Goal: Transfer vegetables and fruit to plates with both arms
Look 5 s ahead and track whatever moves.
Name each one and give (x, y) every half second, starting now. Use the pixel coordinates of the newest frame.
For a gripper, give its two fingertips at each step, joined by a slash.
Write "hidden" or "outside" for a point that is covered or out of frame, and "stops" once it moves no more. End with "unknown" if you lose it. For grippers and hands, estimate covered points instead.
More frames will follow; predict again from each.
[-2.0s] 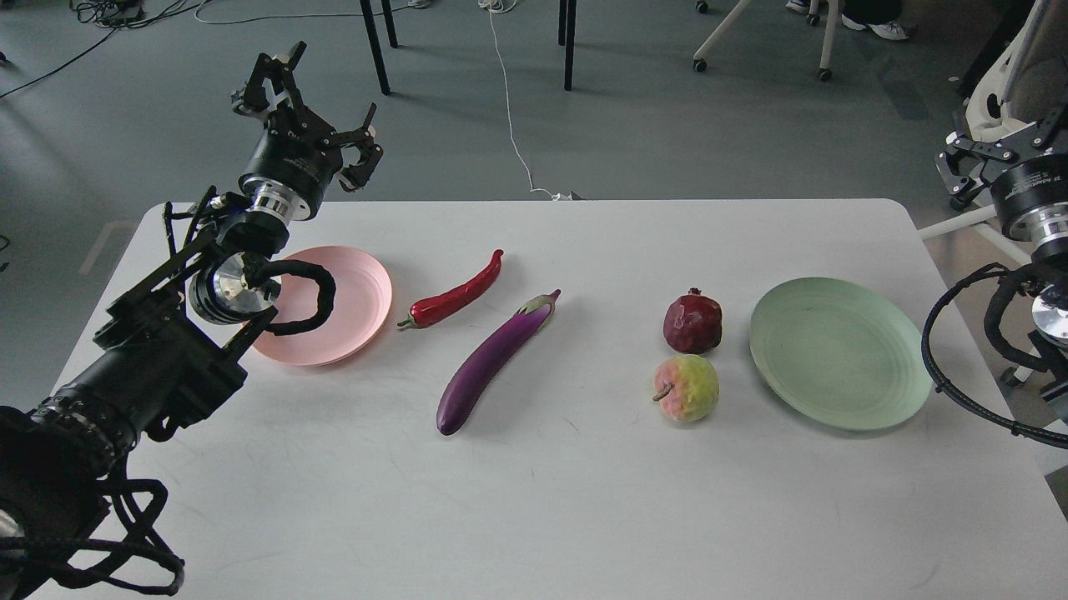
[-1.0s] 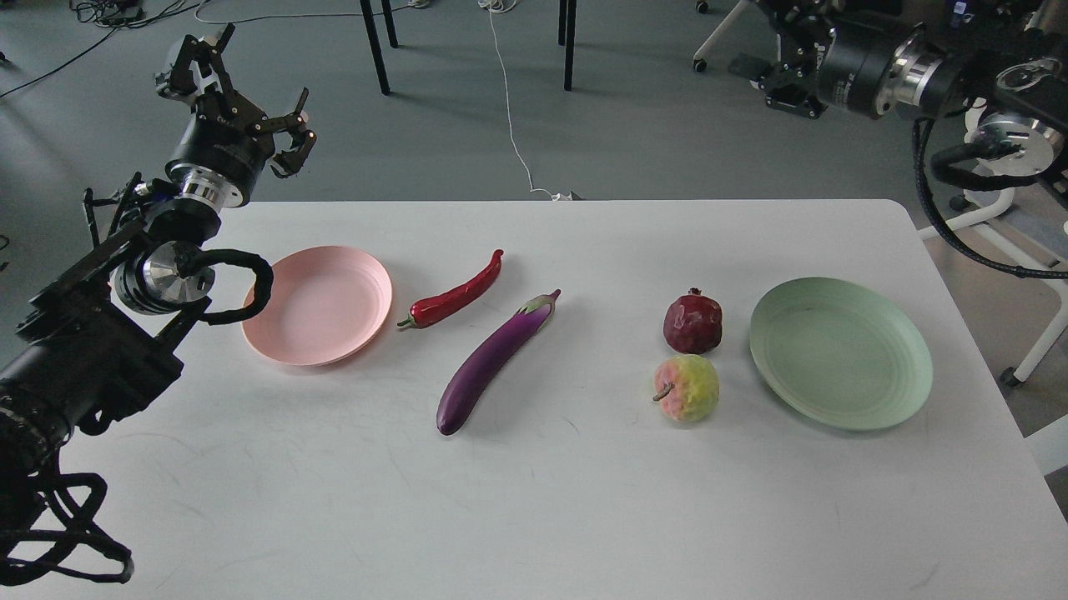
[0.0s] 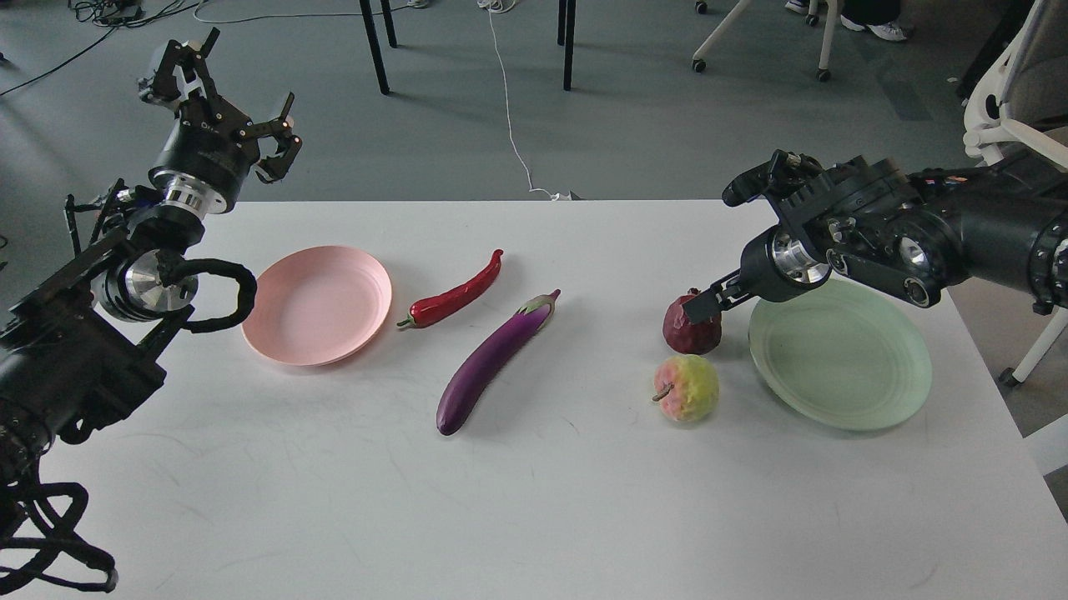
dark red pomegranate: (692, 323) (690, 342) (717, 332) (857, 305) (878, 341) (881, 345) (877, 344) (872, 342) stops
yellow-pink peach: (686, 388) (690, 401) (684, 398) (684, 398) (684, 398) (684, 398) (682, 401) (682, 394) (689, 379) (773, 326) (828, 363)
robot's left gripper: (217, 35)/(290, 92) (206, 37)/(279, 94) (196, 40)/(269, 97) (186, 36)/(261, 94) (191, 36)/(265, 94) (196, 36)/(270, 94) (187, 36)/(262, 94) (185, 42)/(260, 99) (172, 38)/(248, 95) (163, 34)/(240, 92) (178, 38)/(252, 97)
robot's right gripper: (690, 316)/(739, 292) (644, 340)/(692, 319) (681, 340)/(704, 329) (826, 306)/(859, 299) (839, 329)/(900, 321) (745, 278)/(801, 260) (674, 404)/(716, 370) (678, 413)/(718, 377) (669, 407)/(691, 385) (777, 341)/(808, 323) (812, 375)/(866, 350)

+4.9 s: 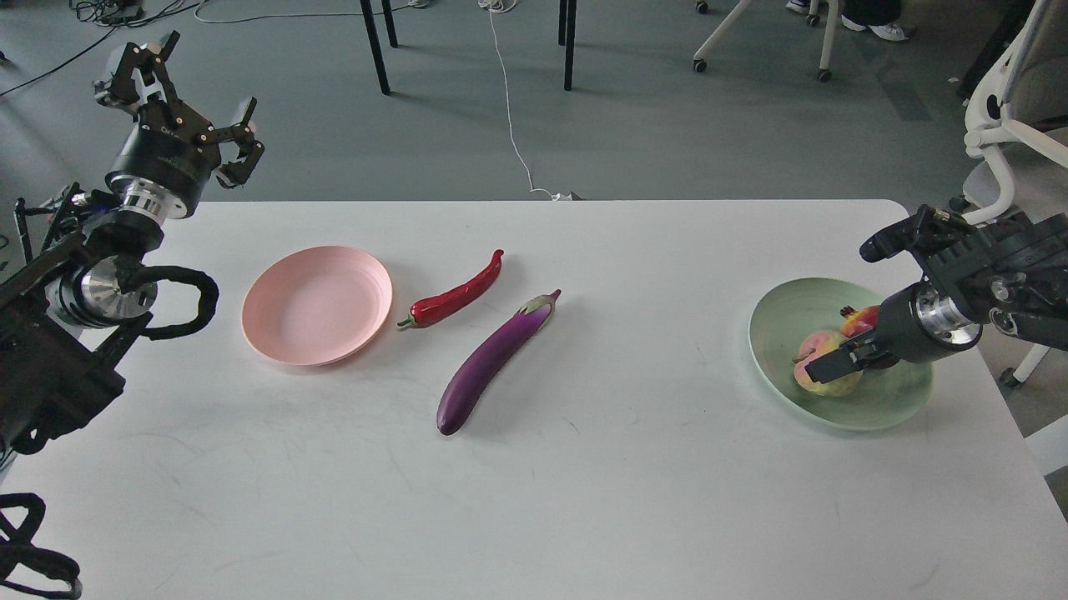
purple eggplant: (492, 360) (492, 360) (492, 360) (492, 360) (492, 360) (468, 340) (317, 287) (283, 298) hidden hidden hidden
red chili pepper: (456, 297) (456, 297) (456, 297) (456, 297) (456, 297) (456, 297) (456, 297) (456, 297) (456, 297) (472, 289) (492, 278)
robot's left gripper: (175, 38)/(250, 97) (251, 7)/(302, 81) (446, 171)/(409, 185) (534, 340)/(501, 299) (518, 356)/(497, 332) (481, 333)/(476, 328) (324, 281)/(310, 274) (329, 293)/(287, 276) (463, 243)/(425, 219) (491, 302)/(457, 275) (458, 309)/(450, 303)
robot's right gripper: (809, 376)/(863, 350) (805, 258)/(862, 252) (860, 125)/(873, 184) (950, 71)/(897, 143) (935, 133)/(886, 200) (935, 124)/(884, 191) (944, 113)/(891, 181) (951, 116)/(897, 183) (952, 117)/(898, 184) (957, 99)/(898, 167) (942, 99)/(883, 166)

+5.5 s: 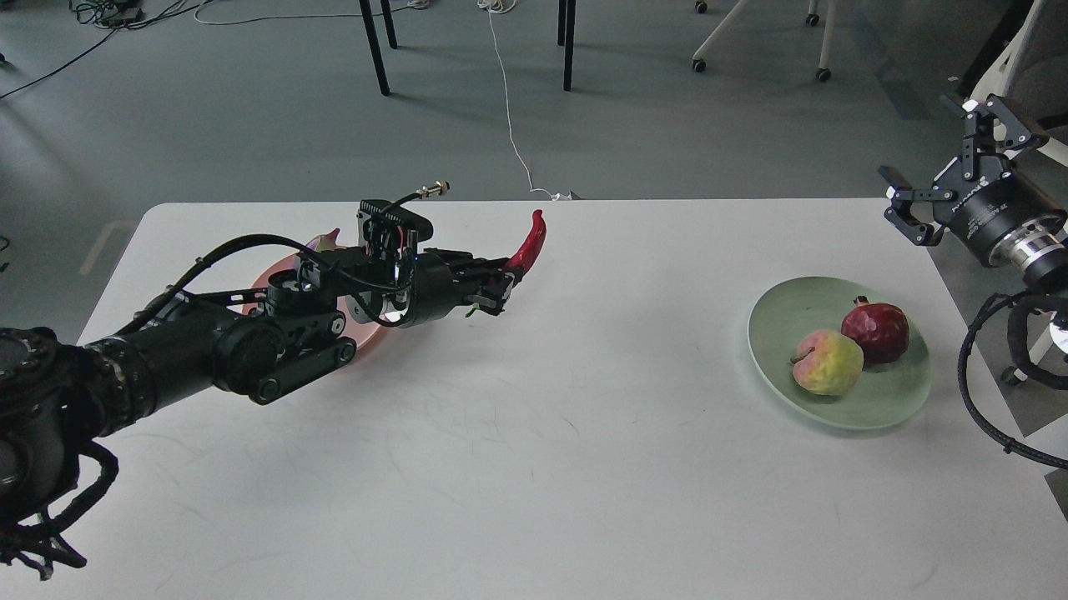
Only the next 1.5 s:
red chili pepper: (512, 268) (381, 274) (343, 317) (346, 318)
robot's left gripper: (518, 276)/(511, 273) (343, 303)/(331, 295) (351, 289)/(302, 273) (365, 40)/(354, 95)
robot's right gripper: (946, 98)/(886, 165) (936, 99)/(877, 165) (960, 74)/(893, 141) outside/(962, 53)

